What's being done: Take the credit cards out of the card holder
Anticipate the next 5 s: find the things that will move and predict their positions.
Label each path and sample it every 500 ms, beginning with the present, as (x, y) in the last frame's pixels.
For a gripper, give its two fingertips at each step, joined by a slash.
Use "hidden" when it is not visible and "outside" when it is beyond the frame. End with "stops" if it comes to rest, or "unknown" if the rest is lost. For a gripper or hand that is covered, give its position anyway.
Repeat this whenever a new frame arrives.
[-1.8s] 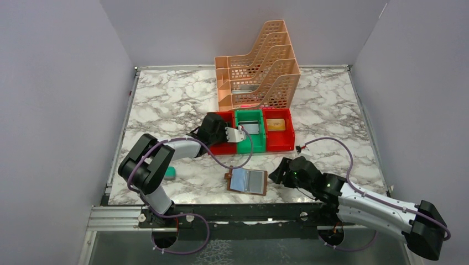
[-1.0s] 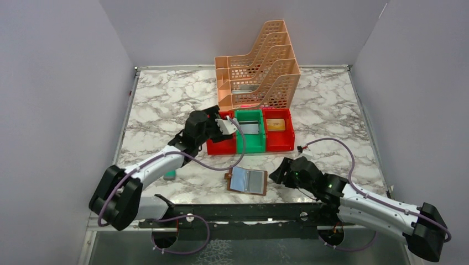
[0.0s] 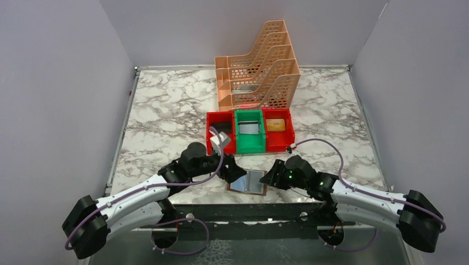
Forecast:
robot's left gripper: (235, 160)/(246, 170) (230, 172)/(239, 176) (231, 181)/(234, 182) (232, 183)/(233, 184) stops
robot's right gripper: (261, 180)/(267, 182) (258, 181)/(264, 182) (256, 181)/(261, 182) (254, 181)/(257, 182) (258, 180)/(264, 180) (256, 182)/(261, 182) (259, 179)/(265, 179) (257, 179)/(263, 179) (258, 179)/(264, 179) (259, 179)/(266, 178) (259, 177)/(267, 175)

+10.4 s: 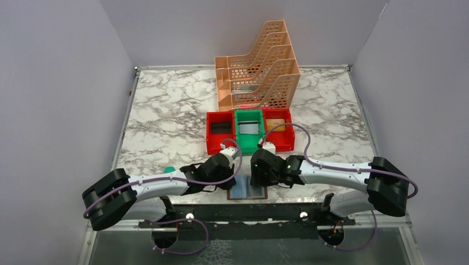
brown card holder: (247, 187) (247, 187) (245, 187) (244, 187) (237, 188) (226, 188) (219, 189) (216, 190) (213, 190) (222, 195) (224, 197)
black credit card: (256, 186) (256, 186) (252, 186) (248, 186) (241, 186) (233, 187) (227, 189) (224, 190) (221, 190) (223, 193) (221, 194)
robot's left gripper: (236, 182)/(236, 182) (236, 182)/(236, 182) (236, 182)/(236, 182) (236, 182)/(236, 182) (236, 181)/(236, 181) (228, 178)/(228, 178) (209, 175)/(210, 175) (198, 177)/(205, 175) (195, 178)/(201, 175) (204, 179)/(207, 178) (214, 179)/(216, 178)
robot's right gripper: (251, 183)/(262, 182) (251, 184)/(262, 183) (250, 181)/(259, 181) (245, 181)/(253, 181) (239, 180)/(247, 181) (232, 183)/(240, 185) (225, 185)/(232, 187) (223, 187)/(230, 188) (220, 186)/(227, 188) stops

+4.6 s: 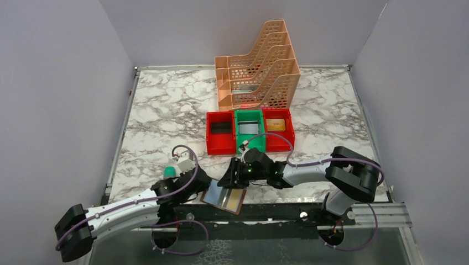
brown card holder: (224, 195) (225, 197) (226, 199) (227, 200) (242, 197) (260, 191) (258, 192) (252, 194) (245, 196) stops
black credit card: (224, 194) (221, 194) (218, 195) (218, 195) hidden hidden (259, 183) (249, 187) (238, 190) (237, 190) hidden
robot's left gripper: (207, 179)/(210, 179) (214, 178)/(216, 178) (207, 175)/(213, 173) (200, 173)/(209, 171) (203, 173)/(214, 171) (221, 175)/(232, 175) (237, 178)/(245, 180) (230, 176)/(238, 177) (216, 171)/(226, 171) stops
robot's right gripper: (218, 185)/(224, 187) (219, 185)/(225, 187) (224, 207)/(231, 203) (217, 220)/(223, 215) (228, 201)/(236, 198) (246, 188)/(258, 185) (269, 192)/(284, 193) (250, 182)/(262, 182) (239, 179)/(249, 175) (236, 221)/(245, 214) (233, 218)/(243, 211)

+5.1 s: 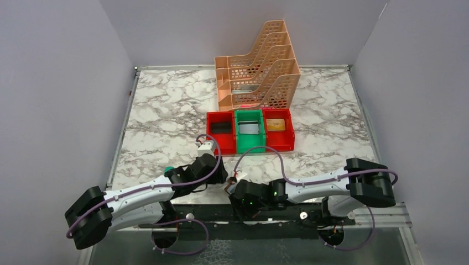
brown card holder: (246, 198) (261, 194) (266, 193) (258, 195) (250, 197) (250, 195) (246, 197) (243, 195) (243, 188) (245, 183) (245, 183)
black credit card: hidden hidden (263, 184) (253, 187) (243, 190) (243, 189) (239, 191) (235, 190) (235, 185) stops
robot's left gripper: (216, 173)/(227, 173) (216, 172)/(227, 173) (227, 173)/(237, 174) (235, 179)/(243, 180) (221, 173)/(231, 174) (230, 172)/(242, 177) (234, 176)/(241, 181) (233, 178)/(236, 180) (230, 173)/(233, 174) stops
robot's right gripper: (234, 217)/(244, 210) (247, 208)/(258, 200) (269, 191)/(288, 192) (253, 183)/(265, 183) (241, 177)/(255, 173) (261, 198)/(276, 199) (257, 201)/(267, 203) (255, 199)/(262, 200) (253, 187)/(262, 188) (255, 168)/(268, 170) (239, 172)/(249, 173)

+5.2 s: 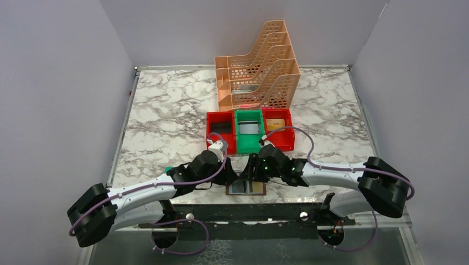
black credit card: (237, 183) (237, 184) (238, 183) (238, 183) (240, 182) (243, 182) (245, 182) (246, 182) (249, 181) (254, 180) (253, 177)
robot's right gripper: (240, 177)/(248, 178) (240, 180)/(244, 181) (242, 183)/(243, 183) (242, 182)/(244, 183) (246, 180)/(246, 180) (244, 182)/(247, 183) (248, 182)/(248, 182) (250, 183)/(250, 183) (250, 183)/(250, 183) (255, 182)/(255, 182) (255, 178)/(255, 178)

